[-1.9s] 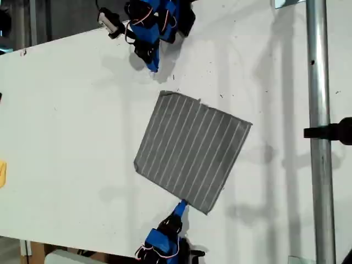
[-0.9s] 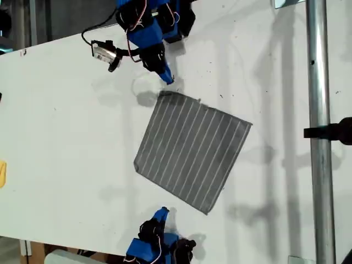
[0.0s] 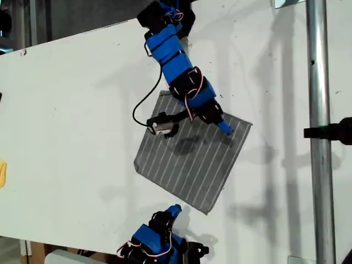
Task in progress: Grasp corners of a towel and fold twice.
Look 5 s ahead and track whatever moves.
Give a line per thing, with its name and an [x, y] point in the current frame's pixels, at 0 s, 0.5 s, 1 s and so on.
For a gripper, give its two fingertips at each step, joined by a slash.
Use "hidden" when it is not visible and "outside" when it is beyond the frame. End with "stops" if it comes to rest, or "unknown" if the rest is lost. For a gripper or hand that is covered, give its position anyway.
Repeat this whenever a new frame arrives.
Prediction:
gray striped towel: [190, 149] [190, 149] [191, 145] [191, 141] [191, 140] [191, 140] [191, 140] [189, 138] [186, 136] [181, 132] [175, 130]
robot's left gripper: [178, 206]/[178, 206] [179, 204]/[179, 204] [180, 204]/[180, 204] [181, 204]/[181, 204] [181, 199]/[184, 191] [205, 190]/[212, 182] [218, 194]/[225, 185] [216, 190]/[216, 190] [202, 187]/[202, 187] [180, 182]/[180, 181] [143, 166]/[143, 166]
robot's right gripper: [216, 118]/[223, 130] [229, 119]/[238, 131] [225, 102]/[235, 116] [225, 99]/[228, 103] [229, 105]/[229, 105] [228, 105]/[229, 106] [228, 106]/[229, 106] [228, 107]/[228, 107] [230, 118]/[230, 118] [207, 101]/[207, 101] [170, 89]/[170, 89]

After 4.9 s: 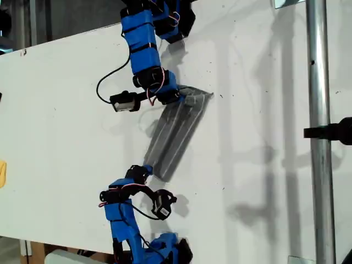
gray striped towel: [176, 130] [173, 129] [170, 129] [170, 129] [170, 129] [170, 129] [170, 129] [170, 129] [172, 120] [178, 107] [171, 121]
robot's left gripper: [151, 171]/[151, 170] [138, 165]/[138, 165] [155, 168]/[155, 168] [155, 177]/[159, 166] [156, 203]/[157, 195] [181, 207]/[181, 207] [185, 205]/[185, 205] [185, 205]/[185, 205] [184, 206]/[184, 206] [183, 204]/[183, 204] [182, 203]/[182, 203]
robot's right gripper: [179, 89]/[179, 89] [163, 86]/[163, 86] [189, 91]/[189, 91] [183, 82]/[186, 97] [196, 41]/[193, 64] [205, 39]/[198, 66] [195, 65]/[186, 88] [190, 86]/[182, 104] [182, 91]/[181, 92] [191, 55]/[190, 56] [162, 115]/[162, 116]

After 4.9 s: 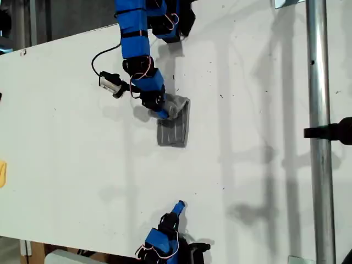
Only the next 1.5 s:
gray striped towel: [172, 119] [166, 136] stops
robot's right gripper: [166, 111]/[165, 112] [144, 134]/[141, 139] [163, 99]/[162, 101] [177, 66]/[177, 66]

